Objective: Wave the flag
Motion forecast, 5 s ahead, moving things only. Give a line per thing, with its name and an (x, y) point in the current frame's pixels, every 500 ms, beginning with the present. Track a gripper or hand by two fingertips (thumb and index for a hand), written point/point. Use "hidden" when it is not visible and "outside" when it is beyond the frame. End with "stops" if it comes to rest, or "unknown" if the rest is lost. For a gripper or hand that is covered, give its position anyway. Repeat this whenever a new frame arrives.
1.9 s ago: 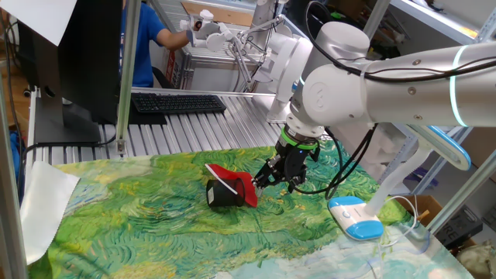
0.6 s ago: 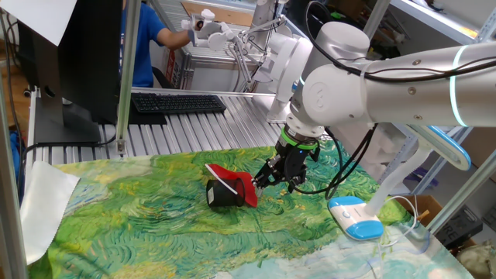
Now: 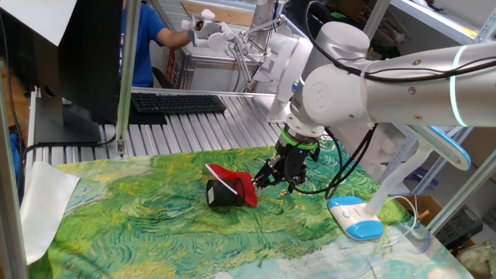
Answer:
operator's gloved hand: (201, 23)/(209, 22) (201, 23)/(209, 22) (202, 23)/(210, 22) (202, 23)/(210, 22) (201, 23)/(208, 22) (196, 21)/(204, 20) (191, 19)/(199, 19) (189, 19)/(197, 19) (186, 20)/(194, 21) stops
gripper: (257, 195)/(288, 192) (257, 195)/(288, 192) (257, 195)/(287, 193) (264, 197)/(279, 197) (271, 197)/(271, 197) (264, 194)/(264, 194) (249, 184)/(249, 184) (240, 184)/(243, 185) (230, 186)/(242, 189) (228, 191)/(236, 193) (225, 193)/(238, 195)

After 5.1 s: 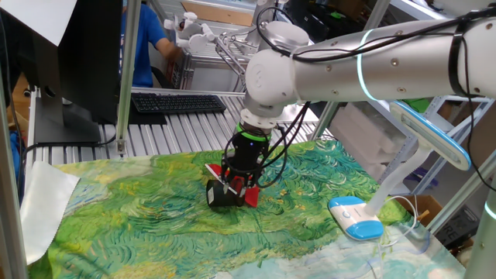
small red flag: (234, 184) (243, 182) (248, 181) (250, 180) (252, 178) (257, 175) (264, 170) (269, 161) (274, 155) (276, 152) (276, 150)
operator's gloved hand: (184, 23)/(191, 24) (184, 23)/(191, 24) (186, 21)/(193, 21) (192, 24)/(199, 24) (199, 29)/(206, 28) (204, 30)/(211, 29) (211, 29)/(218, 28) (214, 24)/(221, 23) (217, 20)/(224, 18) (218, 16)/(225, 14) (217, 12)/(224, 11)
gripper: (225, 193)/(238, 195) (230, 195)/(232, 195) (234, 193)/(235, 194) (243, 195)/(245, 195) (254, 205)/(255, 205) (272, 200)/(273, 201) (282, 196)/(283, 195) (292, 186)/(293, 185) (299, 177)/(300, 176) (301, 172)/(302, 171) (299, 164)/(300, 164)

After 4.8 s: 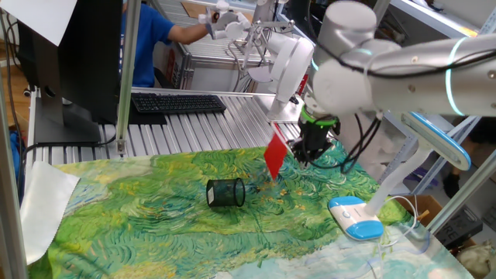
small red flag: (276, 151) (276, 149) (276, 148) (277, 153) (277, 160) (273, 170) (267, 177) (265, 178) (269, 169) (278, 152) (281, 151)
operator's gloved hand: (218, 13)/(225, 12) (215, 11)/(222, 9) (215, 9)/(222, 8) (213, 6)/(220, 5) (211, 4)/(218, 3) (205, 2)/(212, 2) (202, 3)/(209, 3) (205, 5)/(212, 4) (214, 8)/(221, 7) (219, 10)/(226, 9) (221, 10)/(228, 9)
gripper: (301, 169)/(302, 168) (297, 162)/(298, 162) (297, 162)/(298, 162) (296, 162)/(297, 162) (292, 161)/(293, 161) (282, 160)/(283, 160) (266, 161)/(267, 162) (267, 159)/(268, 159) (279, 157)/(280, 158) (297, 160)/(298, 160) (307, 158)/(307, 158)

